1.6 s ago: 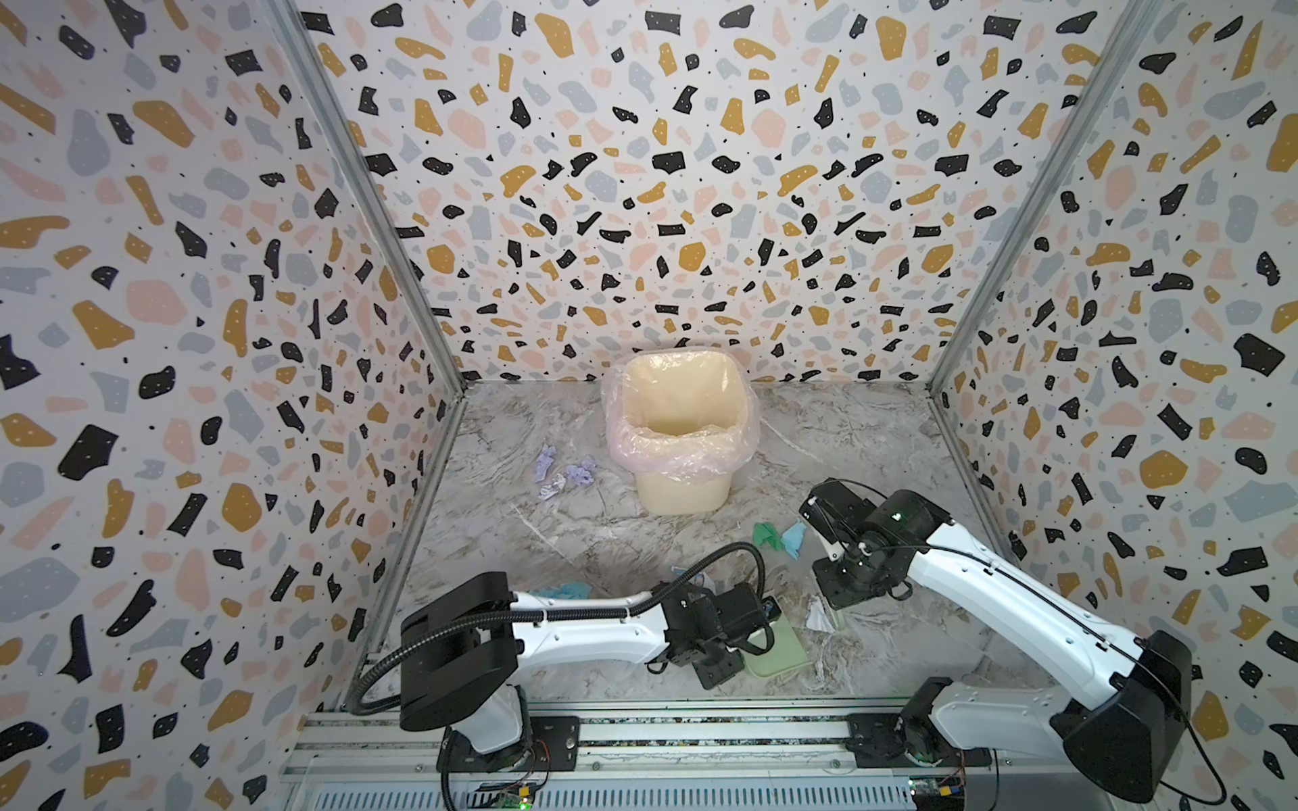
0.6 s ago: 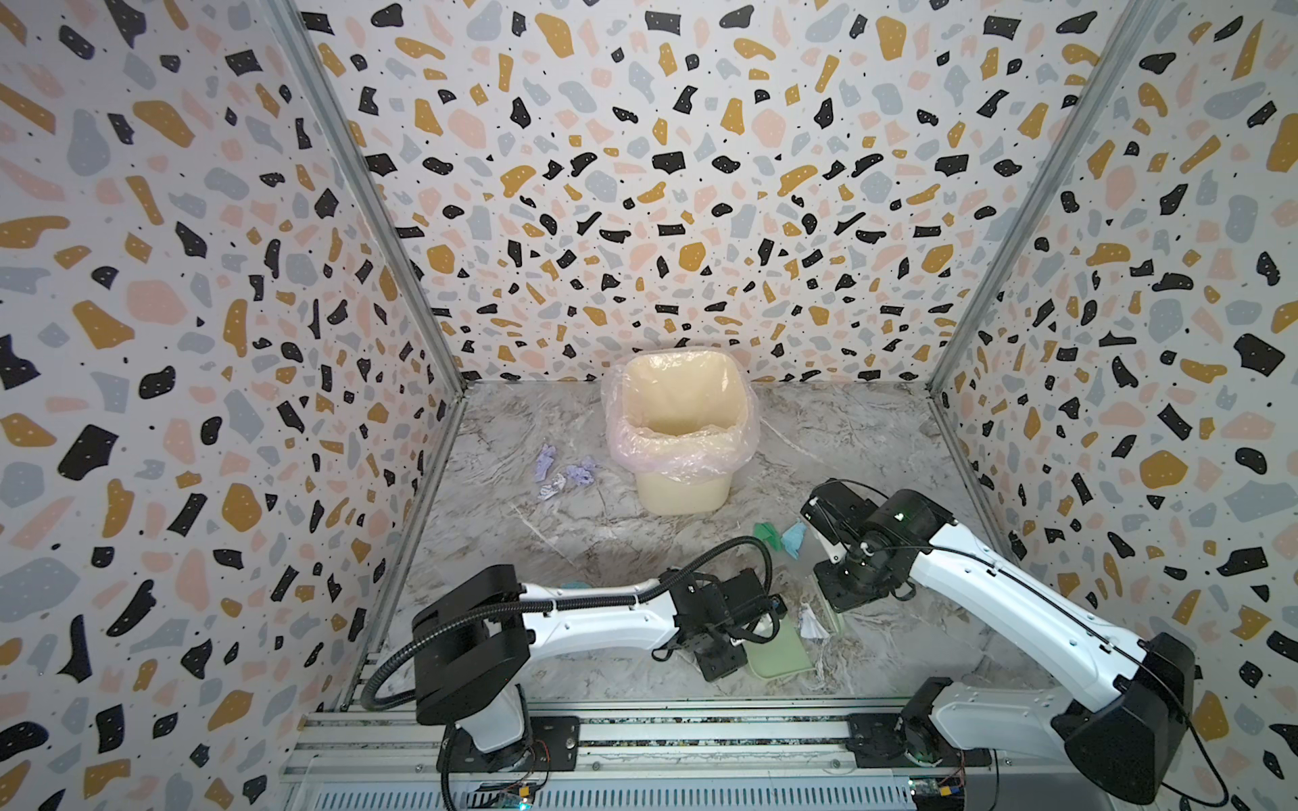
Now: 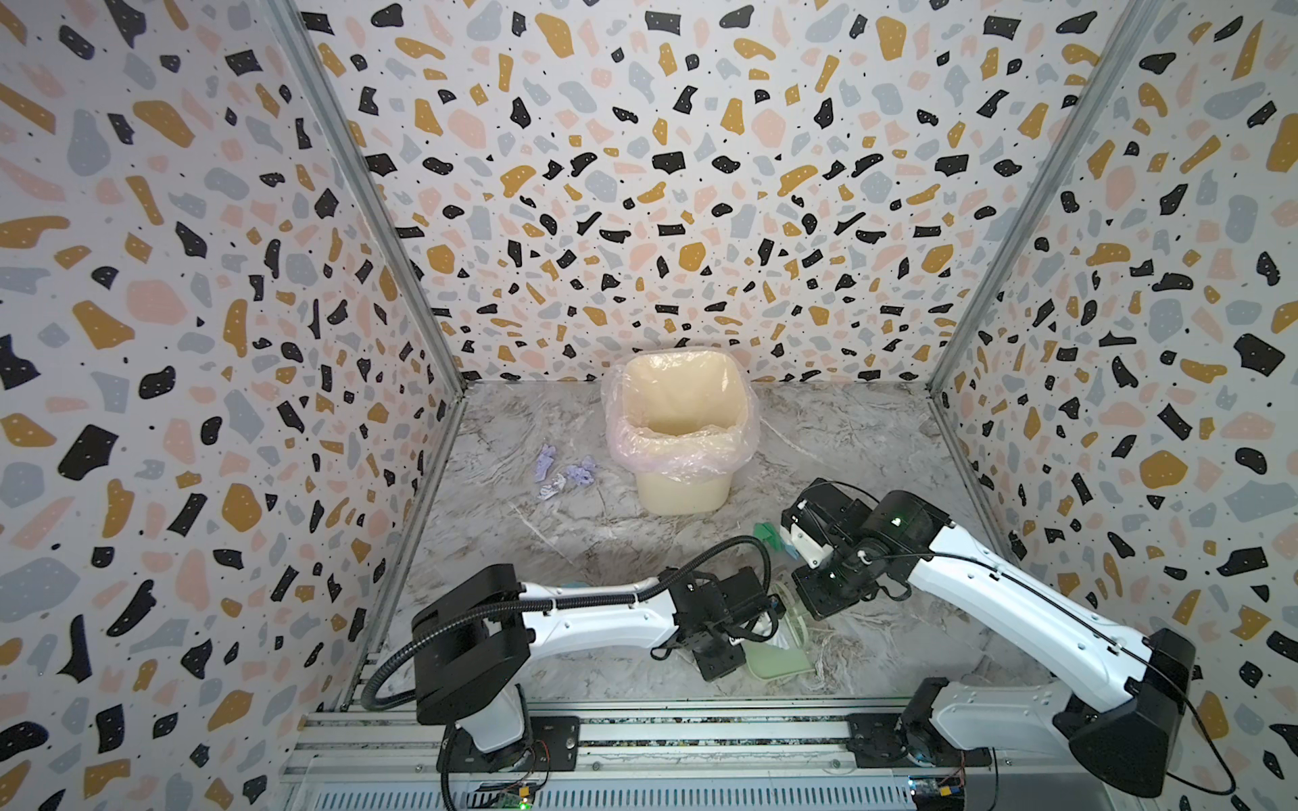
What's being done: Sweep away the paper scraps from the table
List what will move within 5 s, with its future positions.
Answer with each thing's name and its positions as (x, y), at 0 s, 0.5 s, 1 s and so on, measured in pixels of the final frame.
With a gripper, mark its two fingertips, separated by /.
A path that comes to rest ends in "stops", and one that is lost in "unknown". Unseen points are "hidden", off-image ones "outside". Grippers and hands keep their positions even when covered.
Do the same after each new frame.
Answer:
pale green dustpan: (771, 649) (776, 623) (781, 593) (776, 516) (707, 417) (659, 374) (655, 360) (657, 363) (656, 372) (670, 382) (727, 392)
pale green hand brush: (799, 614) (819, 566) (837, 520) (833, 509) (830, 509) (828, 508) (825, 512) (822, 514) (821, 516) (824, 515) (841, 510)
white paper scrap: (781, 631) (779, 611) (777, 587) (772, 515) (704, 424) hidden hidden hidden hidden hidden hidden
robot's left gripper: (724, 649)/(729, 659) (725, 641)/(730, 651) (730, 605)/(736, 616) (724, 545)/(733, 556) (658, 455)/(669, 462) (629, 412)/(639, 420) (627, 386)/(633, 395) (641, 400)/(643, 410) (633, 396)/(635, 406) (633, 391)/(635, 401) (688, 416)/(694, 426)
robot's right gripper: (803, 601)/(806, 600) (829, 559)/(833, 559) (859, 524)/(862, 524) (858, 516)/(861, 517) (859, 514)/(862, 514) (863, 514)/(865, 514) (857, 516)/(860, 516) (854, 516)/(857, 516) (853, 517)/(856, 517) (854, 519)/(856, 520) (863, 515)/(866, 515)

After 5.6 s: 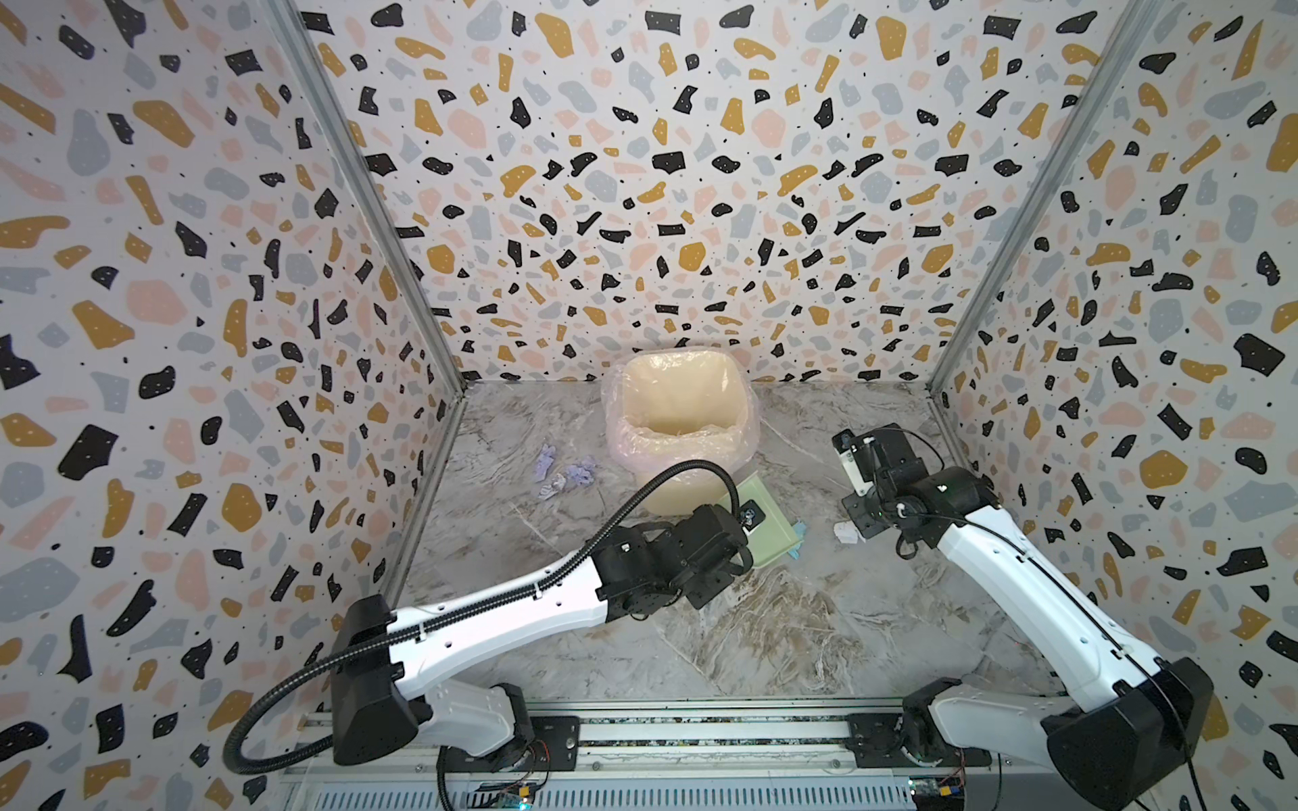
pale green dustpan: (759, 525) (755, 545) (752, 566) (748, 586) (760, 631) stops
pale green hand brush: (858, 483) (850, 504) (842, 526) (834, 547) (830, 558) (825, 566) (824, 577) (818, 581) (809, 581) (799, 580) (789, 578)
white paper scrap: (850, 533) (838, 547) (827, 560) (815, 574) (797, 596) (797, 596) (797, 596) (795, 596) (788, 600) (779, 605) (770, 611)
robot's left gripper: (711, 548)/(718, 557) (710, 582)/(717, 591) (707, 594)/(714, 603) (701, 606)/(708, 615) (710, 643)/(716, 653) (709, 651)/(716, 660) (714, 647)/(721, 656) stops
robot's right gripper: (871, 498)/(875, 497) (875, 504)/(877, 502) (864, 532)/(866, 529) (845, 563)/(847, 560) (836, 578)/(838, 575) (839, 566)/(841, 563) (834, 566)/(836, 563) (830, 569)/(831, 566) (811, 574)/(813, 571) (788, 571)/(790, 568) (803, 561)/(805, 558)

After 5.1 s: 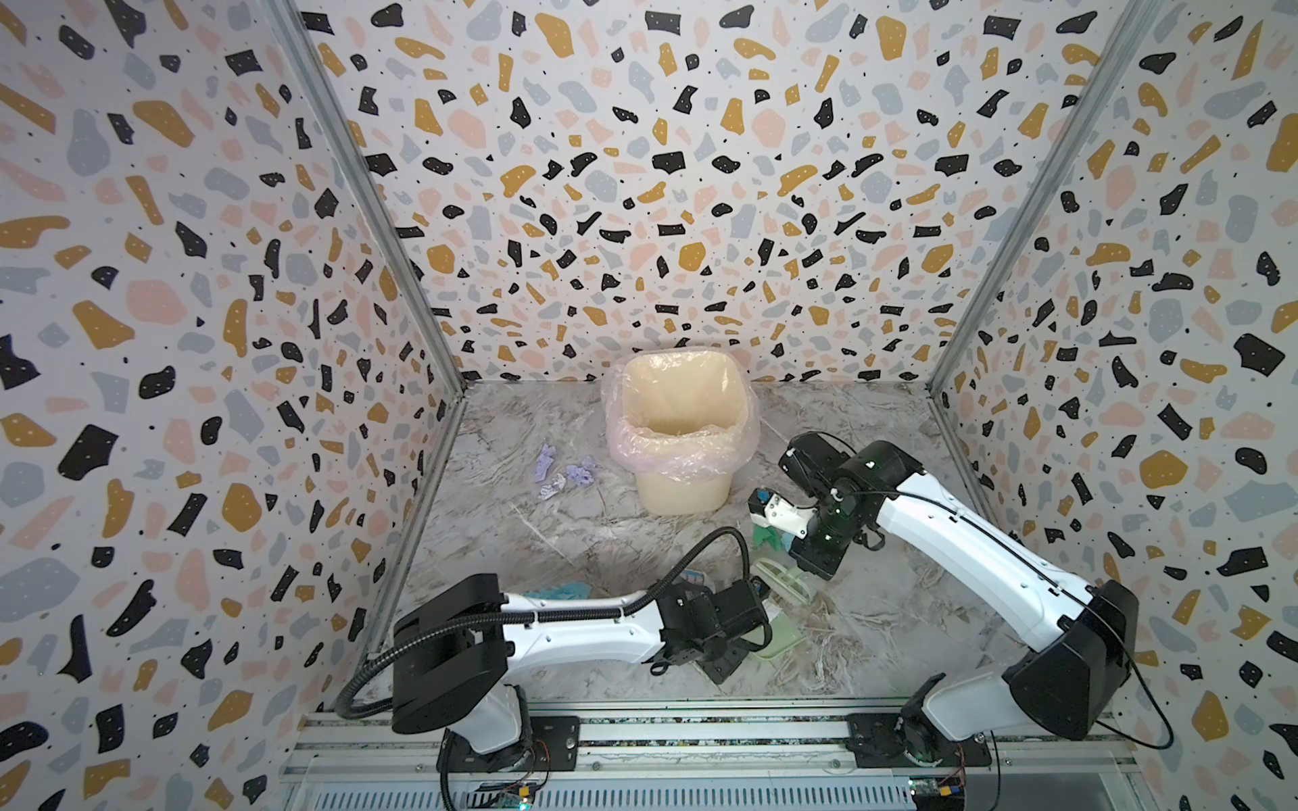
pale green dustpan: (765, 633) (765, 633) (764, 602) (763, 551) (745, 494) (665, 424) (630, 386) (643, 373) (659, 373) (656, 378) (663, 352)
pale green hand brush: (787, 578) (780, 571) (788, 545) (808, 508) (825, 477) stops
white paper scrap: (769, 612) (766, 614) (762, 588) (757, 545) (736, 495) hidden hidden hidden hidden hidden hidden
robot's left gripper: (722, 644)/(730, 652) (722, 643)/(730, 652) (721, 633)/(729, 641) (724, 592)/(733, 601) (705, 537)/(716, 545) (618, 462)/(630, 467) (585, 417)/(597, 423) (610, 396)/(618, 404) (636, 398)/(640, 408) (632, 395)/(634, 404) (630, 381)/(633, 391)
robot's right gripper: (798, 565)/(799, 562) (776, 565)/(777, 562) (807, 516)/(809, 513) (842, 475)/(845, 474) (856, 478)/(859, 478) (862, 483)/(864, 484) stops

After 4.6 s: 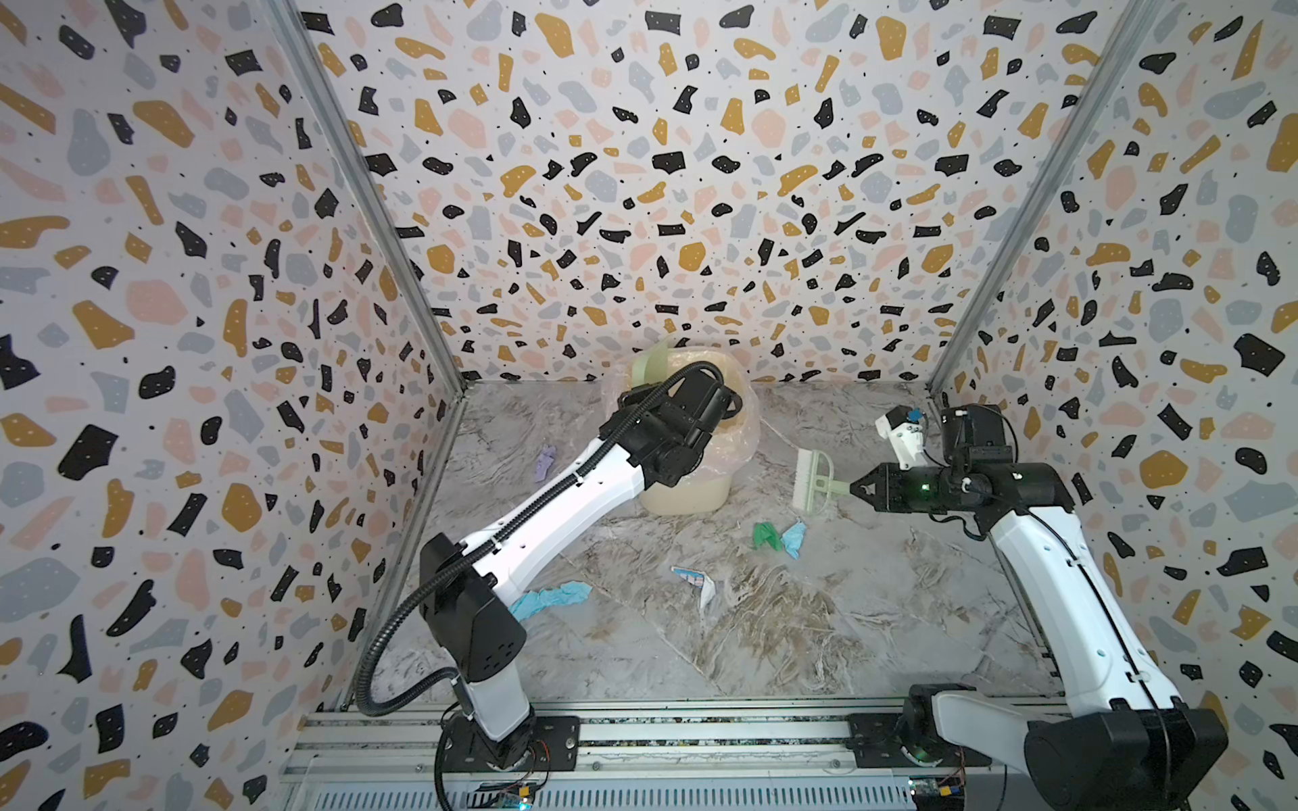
pale green dustpan: (655, 379) (665, 345) (734, 428) (756, 557) (769, 602) (769, 619) (767, 630) (767, 635) (767, 635) (767, 635) (772, 604)
pale green hand brush: (821, 483) (823, 487) (836, 495) (827, 505) (815, 517) (806, 547) (808, 554) (806, 569) (790, 591) (782, 585) (813, 527)
light blue paper scrap: (793, 539) (793, 539) (793, 539) (793, 539) (793, 539) (786, 573) (785, 586) (785, 596) (779, 617) (775, 627) (773, 602)
robot's left gripper: (630, 395)/(631, 405) (639, 374)/(644, 383) (691, 465)/(700, 473) (711, 590)/(719, 598) (725, 629)/(733, 636) (724, 640)/(732, 647) (719, 655)/(727, 663) (719, 651)/(727, 659) (723, 649)/(731, 657) (723, 649)/(731, 657) (727, 632)/(735, 640)
robot's right gripper: (852, 487)/(855, 487) (854, 491)/(857, 491) (856, 498)/(859, 497) (839, 514)/(842, 512) (828, 510)/(830, 507) (817, 546)/(818, 543) (830, 552)/(832, 549) (826, 559)/(827, 556) (793, 581)/(794, 577) (788, 570)/(789, 567) (834, 523)/(837, 521)

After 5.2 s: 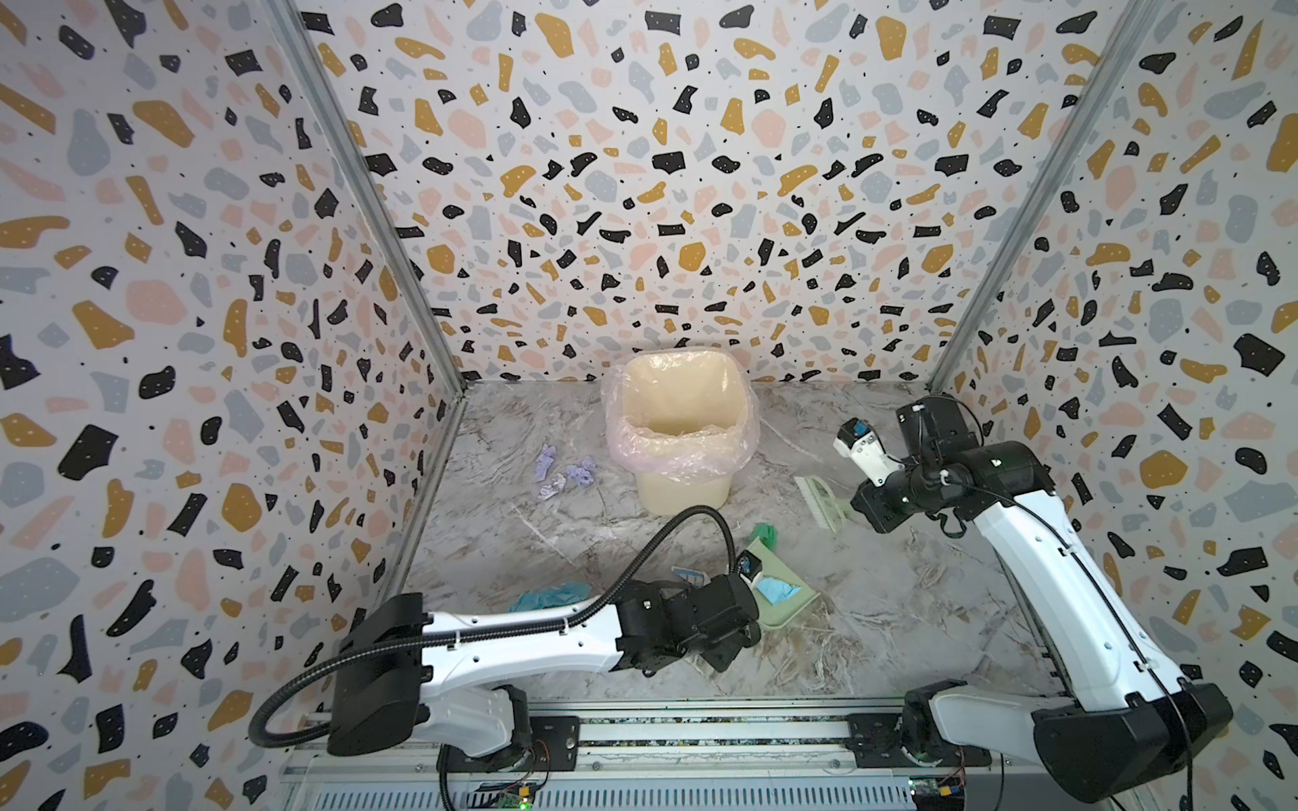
pale green dustpan: (775, 588) (755, 525) (692, 462) (625, 405) (629, 395) (638, 388) (646, 382) (658, 399) (679, 463) (700, 528) (710, 570)
pale green hand brush: (827, 503) (825, 503) (830, 507) (830, 508) (827, 512) (824, 515) (821, 519) (815, 522) (803, 526) (792, 530) (781, 531)
light blue paper scrap: (773, 590) (763, 529) (697, 469) (633, 414) (639, 408) hidden hidden hidden hidden hidden hidden
robot's left gripper: (728, 619)/(737, 627) (715, 570)/(725, 576) (652, 512)/(663, 517) (576, 442)/(588, 446) (589, 417)/(599, 424) (606, 400)/(613, 409) (625, 404)/(629, 414) (624, 399)/(628, 409) (644, 445)/(653, 453) (666, 563)/(675, 570) (669, 609)/(679, 615)
robot's right gripper: (852, 503)/(855, 501) (853, 503)/(856, 502) (859, 508)/(862, 508) (859, 507)/(861, 508) (854, 512)/(857, 513) (851, 518)/(853, 519) (849, 520)/(851, 520) (847, 521)/(849, 521) (839, 508)/(842, 507) (806, 523)/(808, 520) (788, 515)/(789, 512)

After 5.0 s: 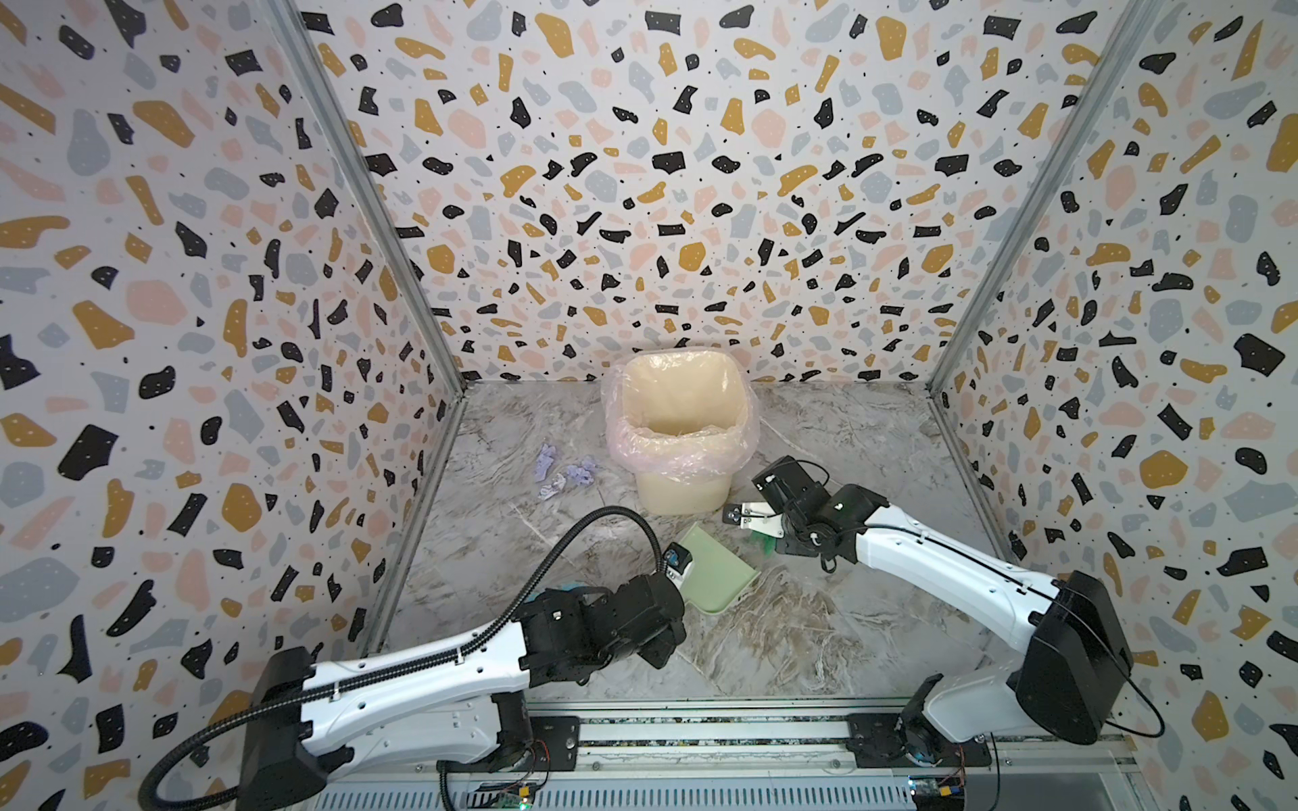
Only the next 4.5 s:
pale green dustpan: (710, 572) (704, 584) (720, 618) (739, 649) (746, 653) (750, 653) (750, 653) (750, 653) (763, 600) (729, 536)
pale green hand brush: (781, 531) (781, 560) (797, 580) (794, 560) (801, 582) (799, 582) (765, 602) (767, 574) (795, 501) (807, 513)
green paper scrap: (763, 539) (769, 570) (775, 606) (777, 606) (777, 606) (777, 606) (756, 643) (755, 643) (765, 600) (733, 538)
robot's left gripper: (669, 610)/(679, 617) (665, 621)/(673, 627) (676, 649)/(684, 656) (693, 671)/(701, 679) (698, 670)/(706, 679) (700, 670)/(708, 678) (702, 670)/(710, 678) (707, 666)/(715, 675) (716, 633)/(726, 641) (689, 580)/(700, 587)
robot's right gripper: (787, 515)/(788, 511) (786, 541)/(786, 538) (804, 574)/(804, 570) (802, 552)/(803, 549) (806, 566)/(807, 563) (802, 570)/(804, 567) (773, 587)/(774, 584) (783, 555)/(784, 553) (824, 498)/(826, 496) (836, 509)/(839, 509)

